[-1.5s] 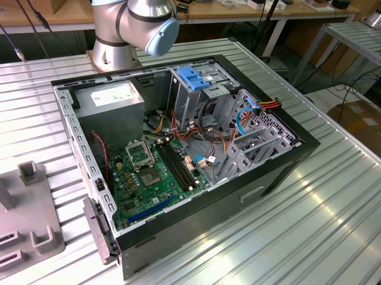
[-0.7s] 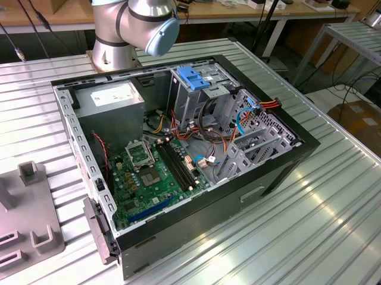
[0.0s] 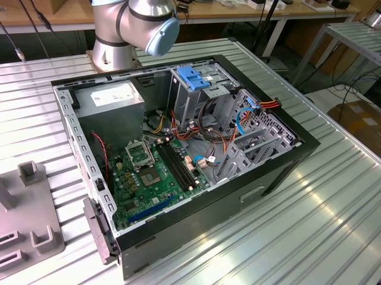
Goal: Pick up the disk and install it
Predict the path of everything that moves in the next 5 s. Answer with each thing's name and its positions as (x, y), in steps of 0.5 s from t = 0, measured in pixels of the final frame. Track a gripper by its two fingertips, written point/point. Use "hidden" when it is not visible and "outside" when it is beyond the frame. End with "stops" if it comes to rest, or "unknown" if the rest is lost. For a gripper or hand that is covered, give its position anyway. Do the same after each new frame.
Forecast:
hard disk in blue caddy: hidden hidden hidden hidden hidden (1, 95) (2, 91) (4, 85) (6, 78) (8, 72) (9, 65)

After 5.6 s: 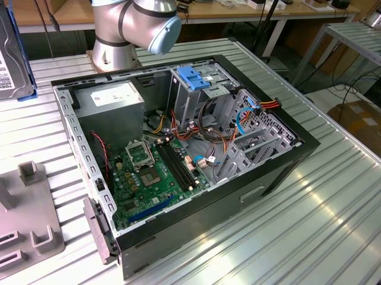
hard disk in blue caddy: (12, 59) (15, 56) (17, 55) (19, 53) (23, 52) (27, 51) (30, 51) (32, 52) (34, 52) (36, 51) (37, 51)

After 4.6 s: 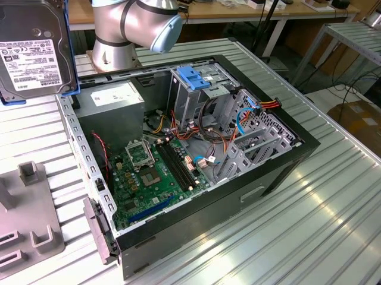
hard disk in blue caddy: (36, 51) (37, 50) (40, 49) (43, 48) (46, 47) (49, 46) (52, 46) (56, 45) (61, 45) (67, 45) (75, 45)
gripper: outside outside (1, 25)/(3, 35) (7, 24)/(10, 35) (13, 24)/(16, 34) (18, 24)/(21, 34) (23, 23)/(27, 33) (28, 23)/(32, 33) (34, 23)/(38, 33) (42, 22)/(45, 32) (50, 22)/(54, 32)

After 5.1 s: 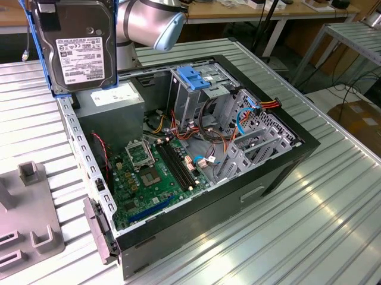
hard disk in blue caddy: (77, 45) (90, 45) (103, 45) (113, 46) (116, 46) (118, 46) (118, 46) (121, 48) (124, 51) (127, 53) (135, 54)
gripper: (51, 23)/(55, 32) (66, 23)/(71, 32) (79, 24)/(84, 33) (92, 25)/(97, 34) (95, 25)/(100, 34) (95, 25)/(100, 34) (95, 25)/(101, 34) (97, 27)/(103, 36) (100, 30)/(106, 39) (103, 32)/(109, 41) (110, 33)/(116, 42)

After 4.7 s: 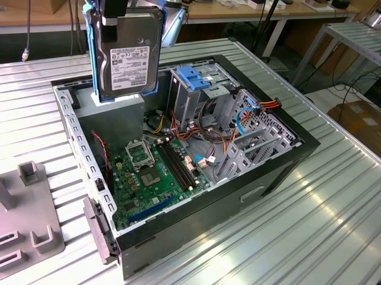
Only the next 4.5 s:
hard disk in blue caddy: (128, 54) (139, 54) (150, 53) (155, 58) (159, 63) (164, 68) (168, 72) (179, 72) (190, 71) (199, 69)
gripper: (105, 33)/(111, 42) (118, 33)/(124, 42) (129, 33)/(136, 42) (133, 37)/(140, 46) (137, 41)/(144, 51) (142, 47)/(149, 57) (148, 54)/(156, 64) (160, 54)/(167, 64) (173, 53)/(181, 62) (184, 52)/(192, 61)

